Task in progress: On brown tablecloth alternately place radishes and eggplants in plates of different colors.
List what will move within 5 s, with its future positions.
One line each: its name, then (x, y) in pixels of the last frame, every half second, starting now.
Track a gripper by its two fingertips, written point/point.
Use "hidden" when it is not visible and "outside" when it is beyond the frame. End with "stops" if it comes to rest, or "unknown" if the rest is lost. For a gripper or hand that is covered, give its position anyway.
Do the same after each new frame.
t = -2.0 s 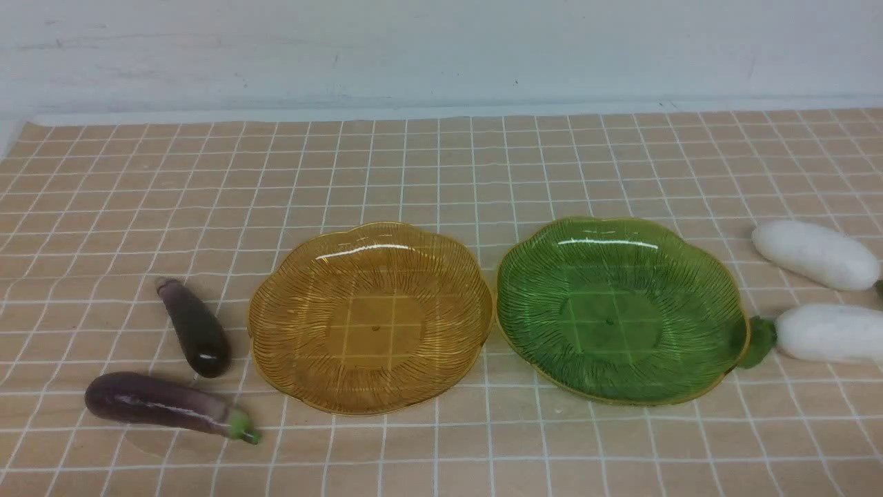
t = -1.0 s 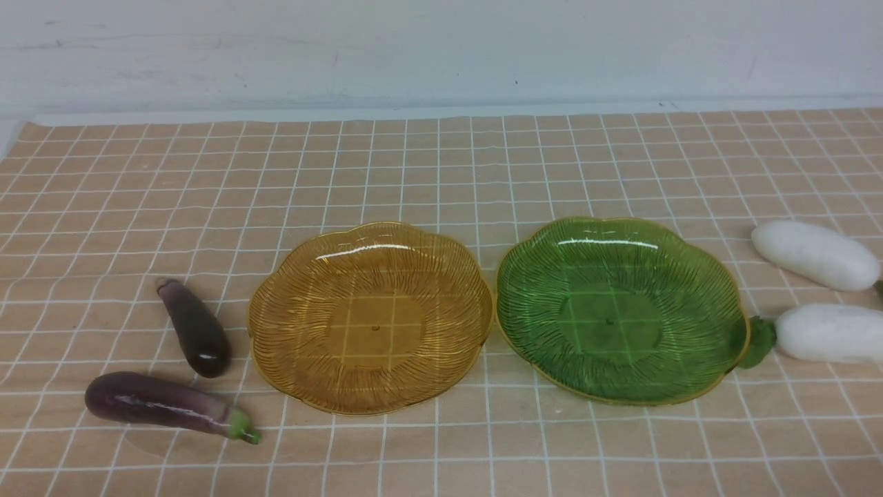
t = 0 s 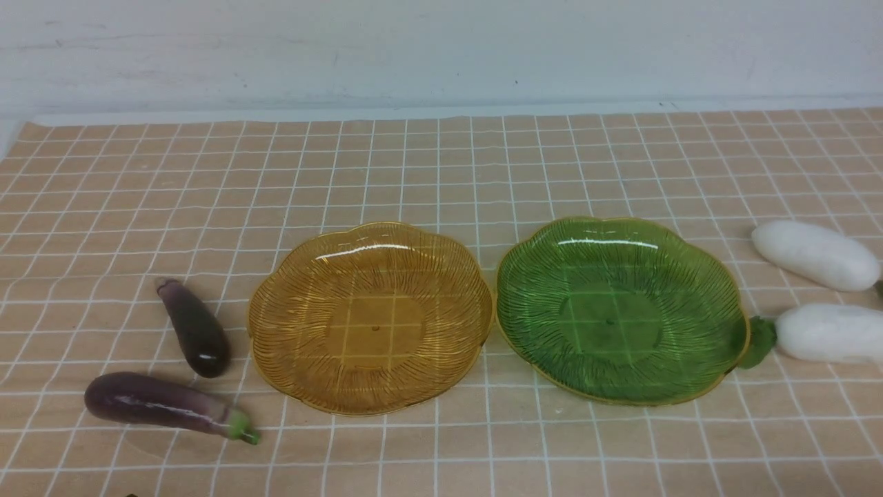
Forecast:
long purple eggplant with green stem: (168, 406) (168, 406) (168, 406) (168, 406) (165, 395) (167, 341) (302, 304) (379, 325) (390, 331) stops
robot's left gripper: outside (188, 475)/(188, 475) (90, 417)/(148, 396) (147, 424)/(206, 398) (131, 395)/(163, 389) (297, 305)/(324, 298) (258, 254)/(289, 255) (143, 296)/(167, 290) (157, 316)/(214, 296) (177, 341)/(203, 335) (308, 283)/(332, 283)

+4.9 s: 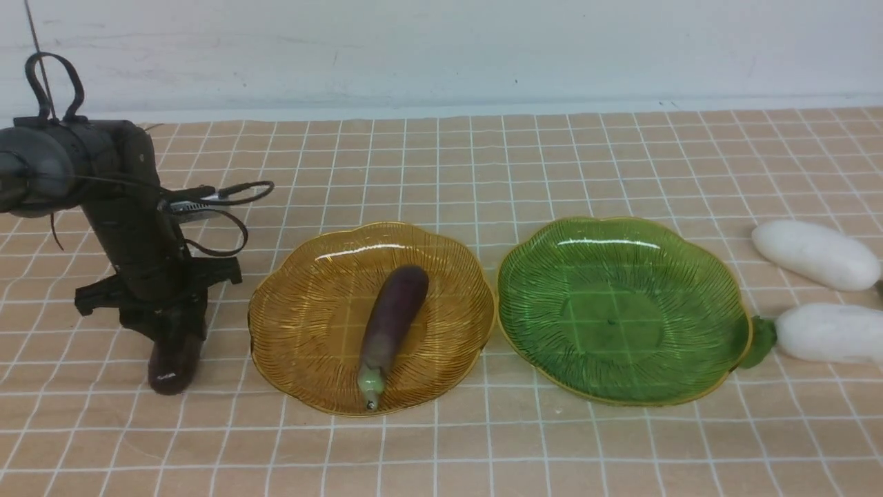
small dark eggplant: (174, 347) (273, 282) (307, 303) (341, 324) (348, 329) stops
white radish with green leaves: (825, 334) (825, 334) (825, 334) (825, 334) (820, 316) (725, 265) (644, 281) (629, 310) stops
white radish with green leaves: (820, 257) (820, 257) (820, 257) (820, 257) (820, 257) (820, 257) (820, 257) (820, 255) (822, 253) (824, 250) (844, 191)
robot's left gripper: (269, 265)/(294, 263) (298, 296)/(354, 300) (304, 259)/(354, 262) (305, 259)/(354, 262) (307, 259)/(356, 261) (312, 261)/(362, 259) stops
robot's right gripper: outside outside (795, 300)/(860, 355) (788, 279)/(840, 309) (607, 275)/(655, 270) (759, 208)/(771, 204) (815, 234)/(862, 226) (805, 269)/(852, 249) (835, 223)/(878, 213) (701, 253)/(741, 259) (654, 287)/(718, 291)

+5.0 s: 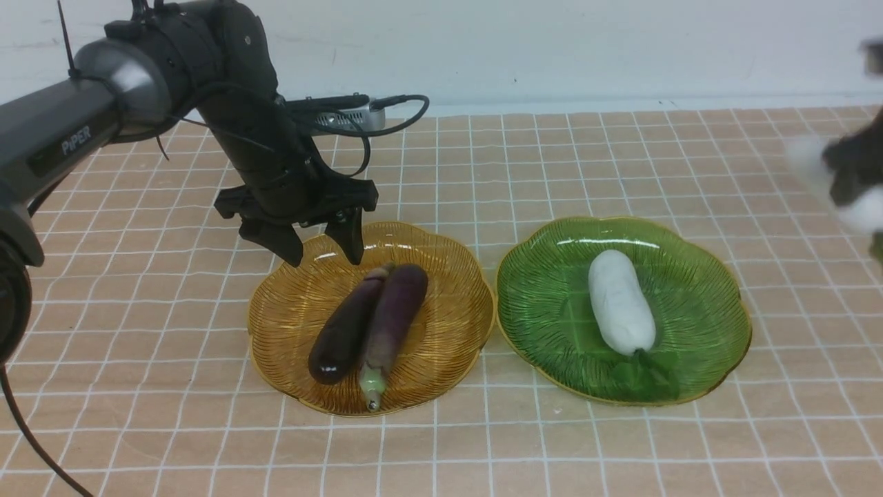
white radish with green leaves: (625, 311) (624, 311) (607, 309) stops
white radish with green leaves: (844, 191) (662, 283) (656, 291) stops
robot's left gripper: (313, 261)/(363, 259) (313, 261)/(363, 259) (335, 260)/(340, 260) (327, 260)/(327, 260) (312, 250)/(312, 250) (227, 131)/(227, 131) (99, 326)/(99, 326) (46, 387)/(46, 387) (89, 438)/(89, 439) outside outside
robot's right gripper: (654, 287)/(718, 291) outside outside outside outside outside stops

